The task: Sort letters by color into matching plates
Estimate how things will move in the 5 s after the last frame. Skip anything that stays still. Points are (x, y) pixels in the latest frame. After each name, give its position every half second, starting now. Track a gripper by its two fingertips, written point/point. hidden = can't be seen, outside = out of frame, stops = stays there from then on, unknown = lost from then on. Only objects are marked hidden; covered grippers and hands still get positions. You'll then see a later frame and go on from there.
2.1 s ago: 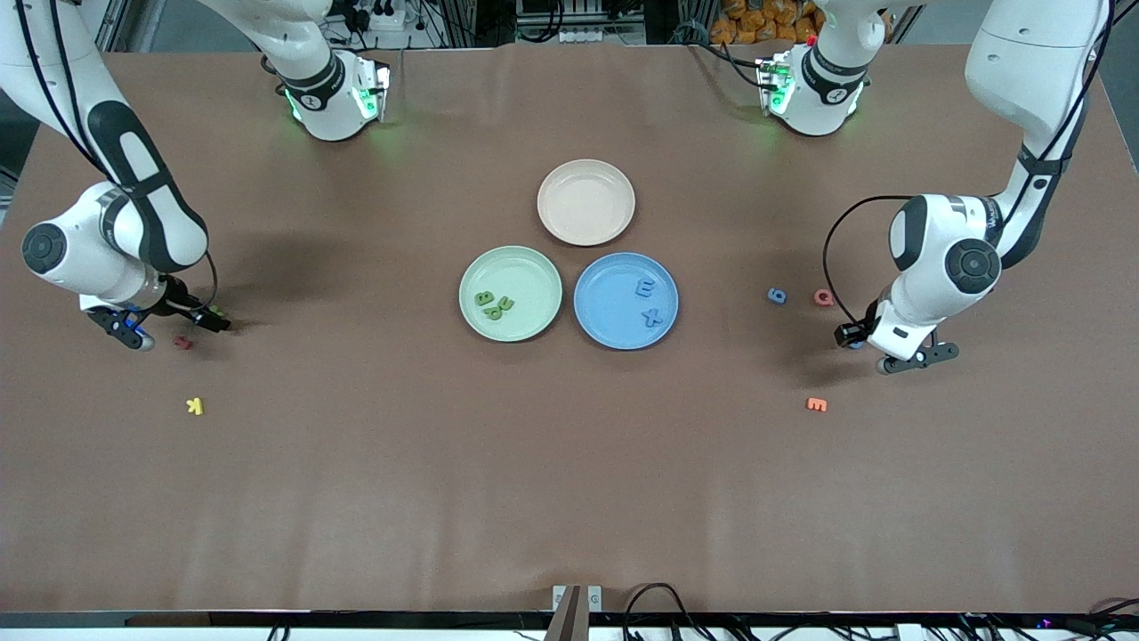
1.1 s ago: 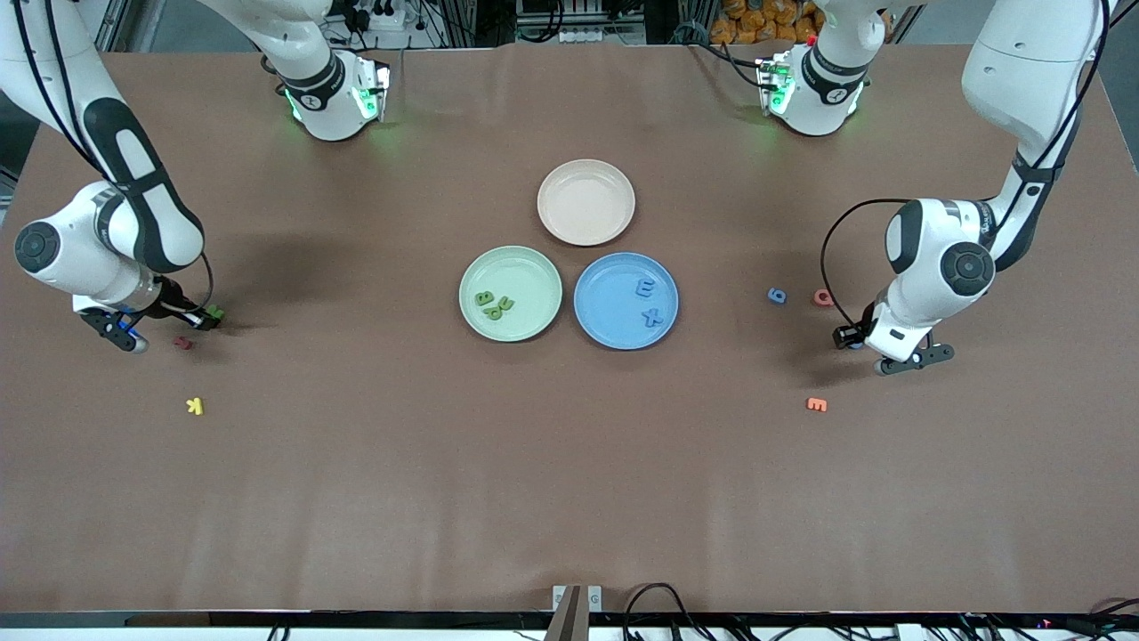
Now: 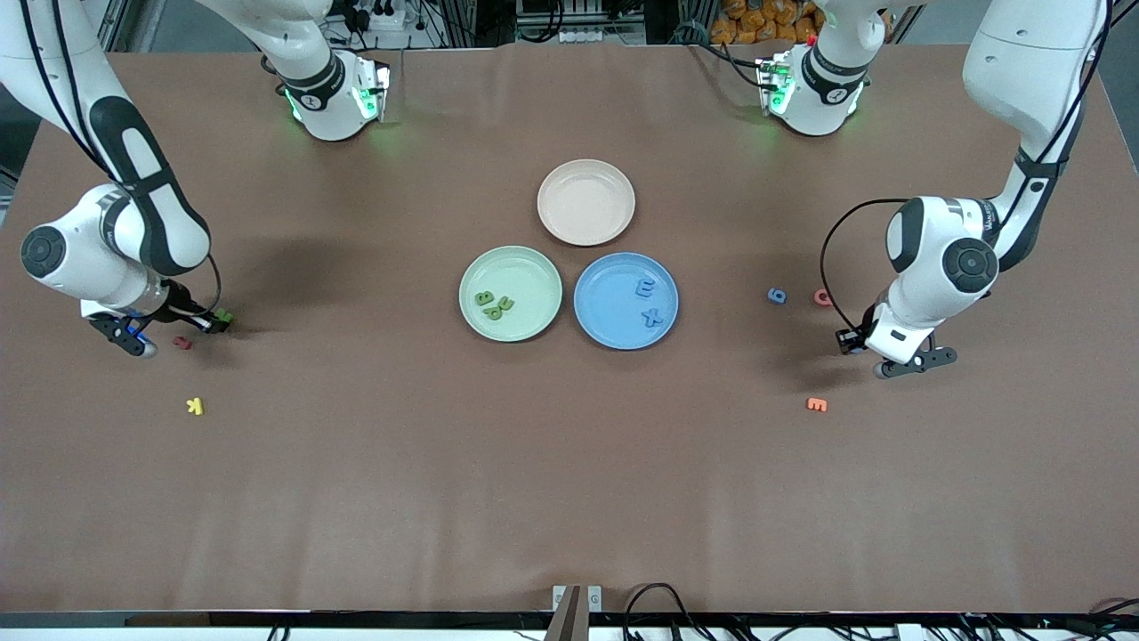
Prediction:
green letter: (224, 317) (256, 324) hidden hidden hidden hidden hidden hidden (493, 304) stops
robot's left gripper: (845, 350)/(861, 346) (823, 345)/(840, 341) (771, 327)/(788, 323) (697, 297)/(714, 292) (650, 270)/(667, 266) (634, 273)/(655, 268) (626, 276)/(664, 265) (639, 276)/(677, 264) (672, 286)/(710, 276) (696, 285)/(734, 278) (719, 291)/(756, 290)
robot's right gripper: (212, 318)/(223, 326) (234, 324)/(246, 332) (298, 331)/(311, 338) (373, 317)/(386, 324) (437, 294)/(451, 301) (471, 294)/(485, 302) (480, 292)/(498, 303) (464, 288)/(502, 311) (402, 323)/(443, 343) (320, 352)/(362, 370) (243, 360)/(285, 375)

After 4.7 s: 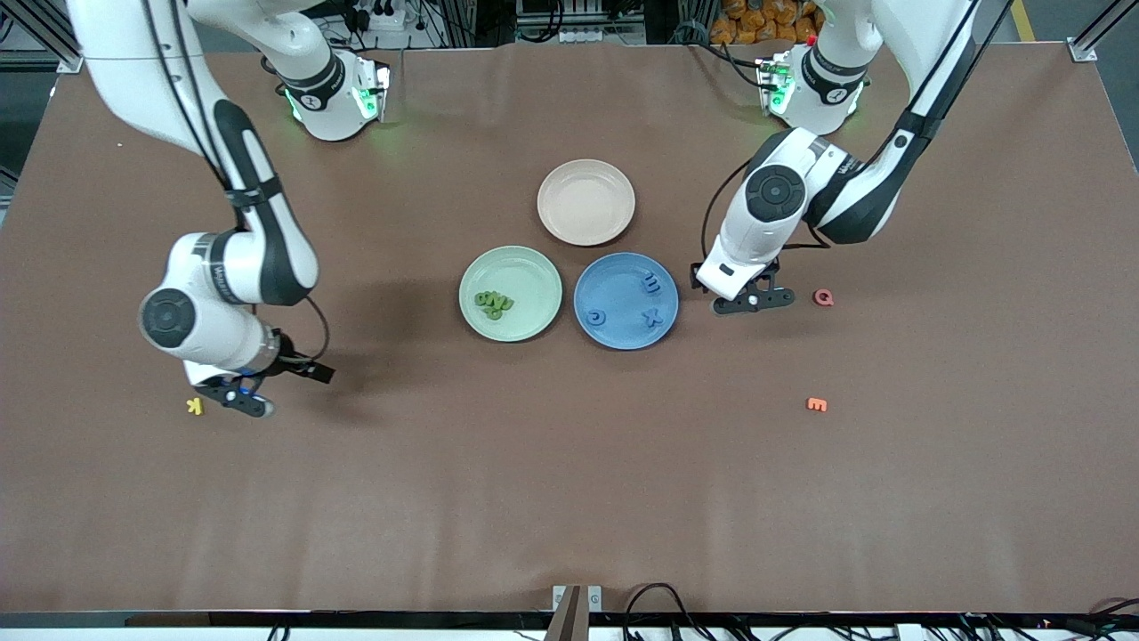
robot's left gripper: (705, 288)/(743, 283) (723, 291)/(760, 292) (728, 291)/(765, 297) (756, 296)/(791, 310) (757, 291)/(791, 305) (761, 288)/(792, 301) (764, 288)/(793, 300) (764, 287)/(790, 297) stops
robot's right gripper: (286, 357)/(327, 375) (228, 361)/(271, 374) (196, 365)/(241, 374) (148, 345)/(198, 352) (111, 327)/(169, 330) (78, 300)/(141, 302) (46, 256)/(115, 256) (14, 216)/(88, 216) (46, 241)/(116, 242) (65, 251)/(134, 251) (46, 249)/(118, 250)

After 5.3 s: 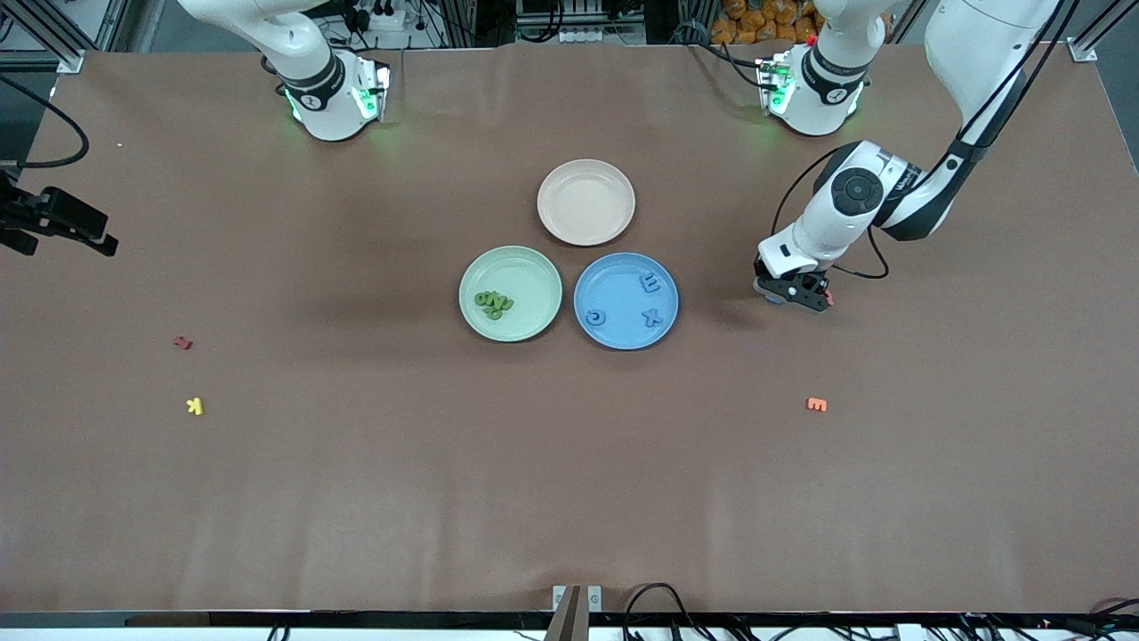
blue letter: (776, 296) hidden hidden hidden hidden hidden hidden (632, 303) hidden (632, 303) (632, 303)
robot's left gripper: (767, 290)/(783, 296) (769, 293)/(786, 299) (761, 292)/(778, 299) (740, 283)/(757, 289) (687, 267)/(705, 271) (645, 258)/(663, 261) (627, 274)/(644, 275) (613, 278)/(652, 278) (625, 291)/(670, 288) (682, 325)/(731, 317) (737, 351)/(785, 341)

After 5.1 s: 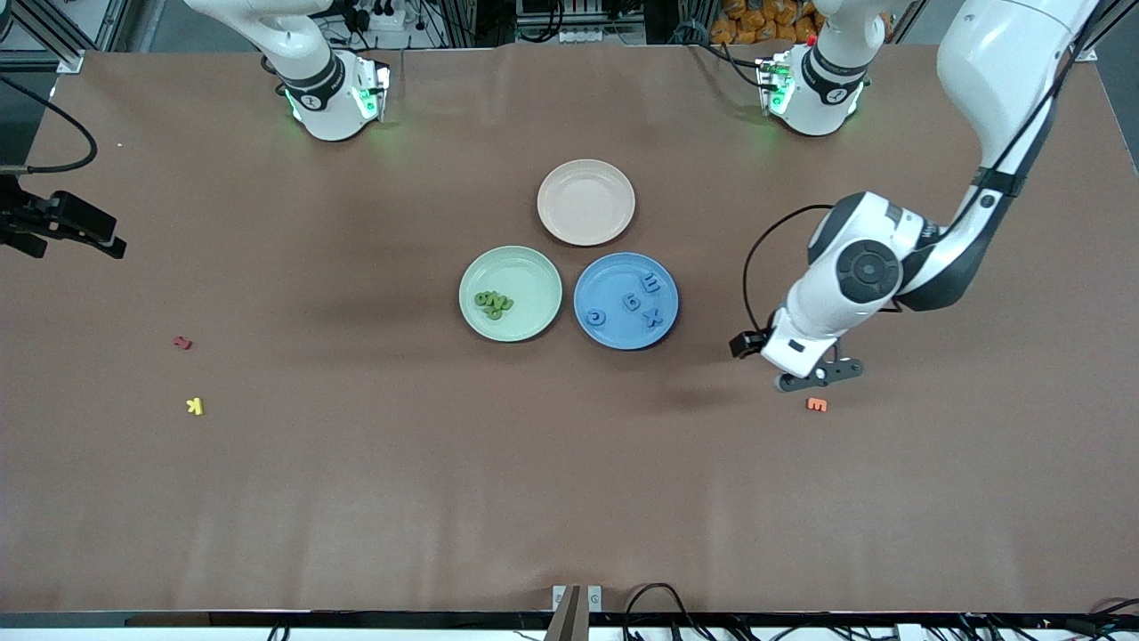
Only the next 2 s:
robot's left gripper: (743, 354)/(792, 343) (820, 376)/(869, 365) (890, 381)/(944, 371) (969, 347)/(1032, 339) (983, 254)/(1060, 250)

